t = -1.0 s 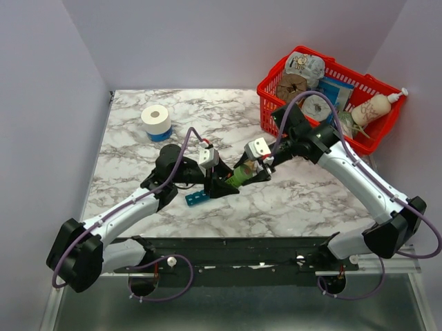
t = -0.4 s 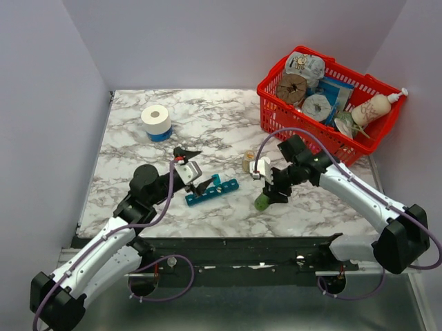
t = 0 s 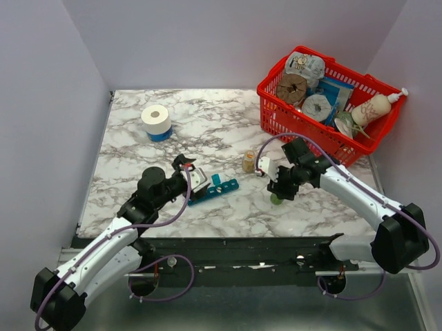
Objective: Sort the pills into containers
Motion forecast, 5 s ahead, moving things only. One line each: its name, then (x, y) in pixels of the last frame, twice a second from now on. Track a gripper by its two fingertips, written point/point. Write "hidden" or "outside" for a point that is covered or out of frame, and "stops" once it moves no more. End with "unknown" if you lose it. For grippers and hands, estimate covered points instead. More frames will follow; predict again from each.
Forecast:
robot's left gripper: (197, 160)/(210, 182) (200, 173)/(208, 196) (203, 186)/(206, 206) (202, 191)/(204, 202) (201, 191)/(204, 200) stops
robot's right gripper: (279, 196)/(281, 183) (271, 186)/(274, 164) (242, 174)/(243, 158) (225, 161)/(227, 157) (212, 166)/(213, 164) (213, 170)/(214, 169) (217, 175)/(217, 174) (217, 181)/(217, 180) (211, 174)/(212, 173) (211, 172)/(211, 172) (214, 178)/(215, 177)

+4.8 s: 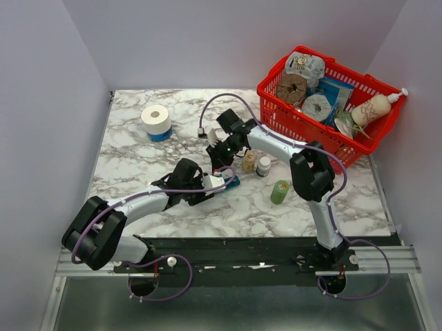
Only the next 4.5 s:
robot's left gripper: (203, 189)/(206, 198) (203, 188)/(206, 198) (203, 188)/(206, 197) (203, 188)/(206, 197) (203, 188)/(206, 197) (203, 187)/(206, 197) (203, 187)/(206, 196) (198, 176)/(207, 197) (178, 141)/(199, 157) (157, 115)/(184, 128)
robot's right gripper: (213, 175)/(213, 174) (217, 180)/(217, 179) (219, 182)/(219, 182) (222, 185)/(222, 185) (218, 184)/(218, 184) (217, 182)/(217, 182) (220, 185)/(220, 185) (231, 147)/(231, 147) (260, 128)/(271, 105) (288, 98)/(313, 85)

